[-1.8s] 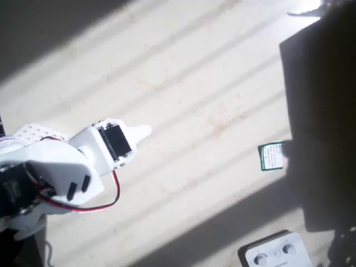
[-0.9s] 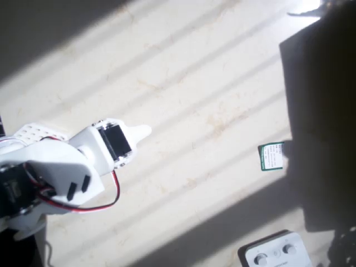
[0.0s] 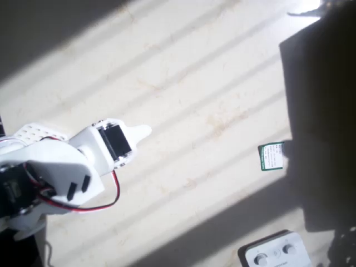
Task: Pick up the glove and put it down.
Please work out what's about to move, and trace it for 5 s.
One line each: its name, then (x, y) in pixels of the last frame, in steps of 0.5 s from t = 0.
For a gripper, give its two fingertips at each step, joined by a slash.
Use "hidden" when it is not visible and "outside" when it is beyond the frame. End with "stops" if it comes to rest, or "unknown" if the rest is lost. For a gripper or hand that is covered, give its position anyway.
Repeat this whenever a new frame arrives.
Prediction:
gripper: (144, 133)/(144, 133) (144, 133)/(144, 133) (156, 130)/(156, 130) (223, 89)/(223, 89) outside outside outside outside outside outside outside

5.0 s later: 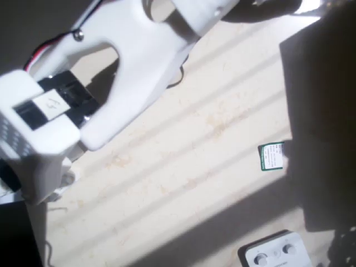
beige work glove: hidden (349, 116) (328, 154) (309, 186) (306, 183) (308, 182) stops
gripper: outside (346, 119)/(351, 117) (335, 221)/(339, 222) (286, 193)/(290, 193) (283, 191)/(289, 191) (278, 192)/(301, 192) (306, 134)/(335, 126) (301, 101)/(322, 90) (301, 101)/(301, 101) (301, 101)/(301, 101) outside

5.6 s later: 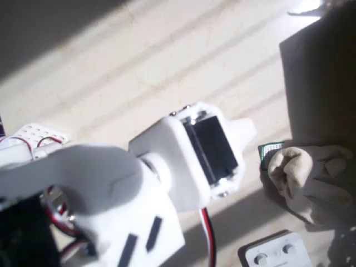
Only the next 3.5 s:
gripper: (246, 127)/(246, 127) (175, 139)/(175, 139) (163, 139)/(163, 139) (159, 138)/(159, 138) stops

